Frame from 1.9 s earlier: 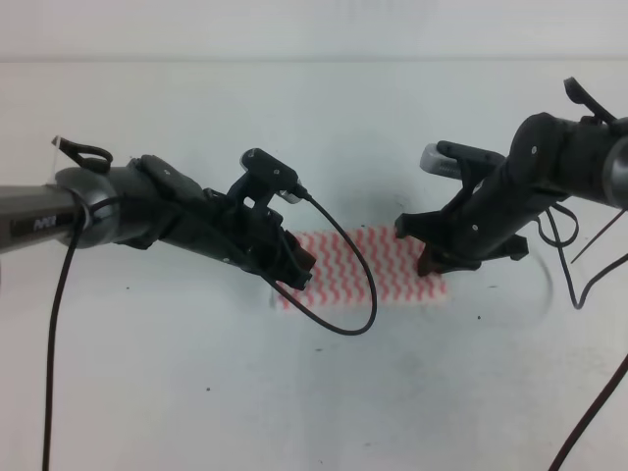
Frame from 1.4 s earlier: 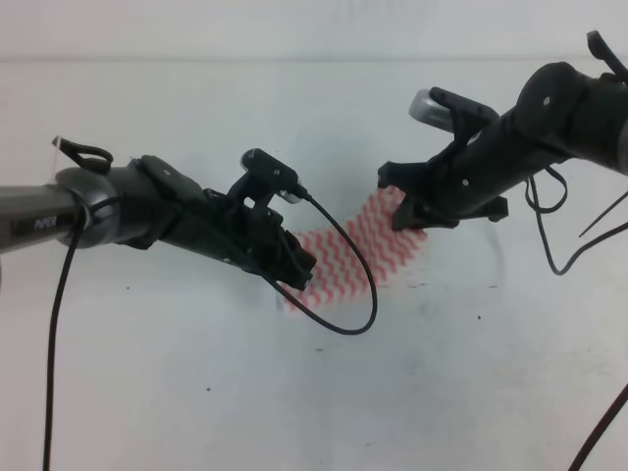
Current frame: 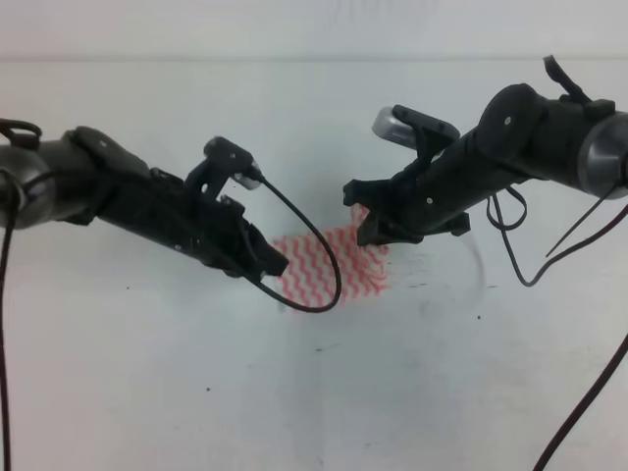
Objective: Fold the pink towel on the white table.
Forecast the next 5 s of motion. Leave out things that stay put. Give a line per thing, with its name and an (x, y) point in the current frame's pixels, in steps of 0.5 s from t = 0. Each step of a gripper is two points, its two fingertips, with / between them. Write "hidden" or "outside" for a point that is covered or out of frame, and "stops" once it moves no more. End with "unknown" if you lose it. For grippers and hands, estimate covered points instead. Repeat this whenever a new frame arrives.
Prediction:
pink zigzag towel: (332, 265) (332, 265) (331, 265) (328, 266) (325, 267) (323, 268) stops
robot's right gripper: (361, 239)/(362, 240) (360, 237)/(361, 238) (353, 238)/(354, 238) (333, 242)/(334, 242) (322, 253)/(324, 253) (311, 255)/(312, 255) (309, 259)/(310, 259) (308, 261)/(309, 261) (304, 263)/(305, 263) stops

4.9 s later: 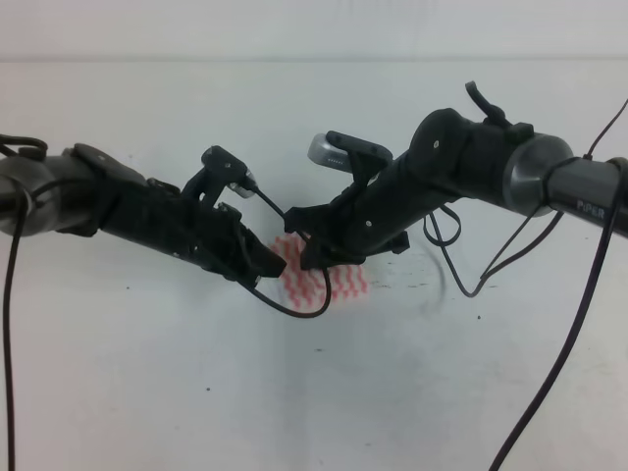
robot's left gripper: (281, 267)/(281, 267) (284, 272)/(285, 273) (284, 273)/(285, 273) (285, 271)/(285, 271) (282, 253)/(282, 254) (265, 225)/(265, 225) (265, 219)/(265, 219) (272, 220)/(273, 221) (281, 250)/(281, 250) (281, 255)/(281, 255) (284, 269)/(284, 269)
robot's right gripper: (304, 260)/(304, 260) (303, 261)/(303, 261) (292, 261)/(303, 263) (280, 255)/(309, 263) (300, 258)/(308, 259) (304, 278)/(304, 278) (301, 294)/(301, 294) (299, 294)/(299, 294) (311, 272)/(312, 272) (321, 265)/(321, 265) (321, 264)/(321, 264)

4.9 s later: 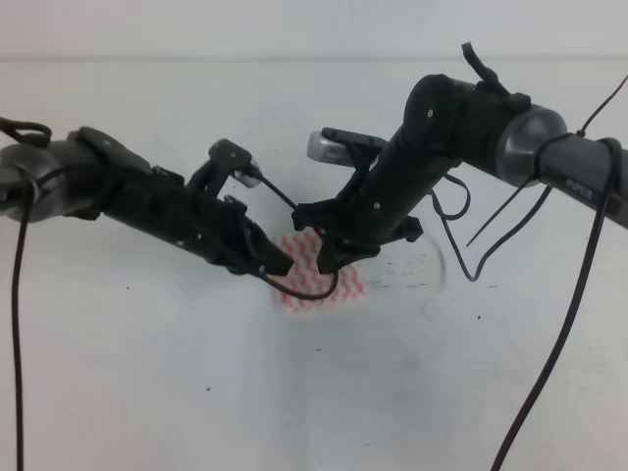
pink zigzag towel: (315, 269) (314, 269) (314, 270) (313, 269) (313, 269) (315, 270) (321, 273) (327, 276) (331, 276) stops
robot's left gripper: (285, 262)/(286, 262) (283, 266)/(284, 266) (289, 274)/(289, 275) (286, 281)/(286, 281) (299, 224)/(300, 224) (305, 218)/(306, 218) (307, 219)/(307, 220) (345, 232)/(345, 233) (353, 242)/(353, 242) (366, 237)/(366, 237) (329, 158)/(330, 159)
robot's right gripper: (321, 264)/(321, 264) (323, 264)/(323, 264) (326, 264)/(326, 264) (328, 263)/(328, 263) (345, 260)/(345, 260) (359, 287)/(359, 287) (375, 258)/(375, 258) (413, 202)/(413, 202) (419, 195)/(419, 195) (419, 193)/(419, 193) (449, 162)/(449, 162)

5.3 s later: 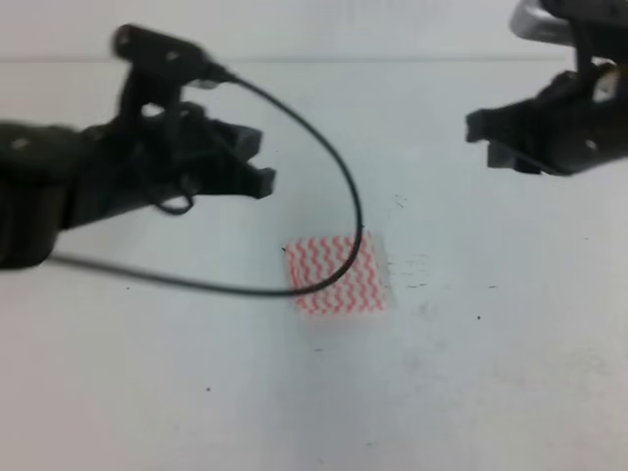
robot's left gripper: (258, 136)/(259, 136) (111, 217)/(112, 218) (10, 356)/(11, 356) outside outside outside outside outside outside outside outside
robot's right gripper: (496, 152)/(496, 152) (609, 246)/(609, 246) outside outside outside outside outside outside stops

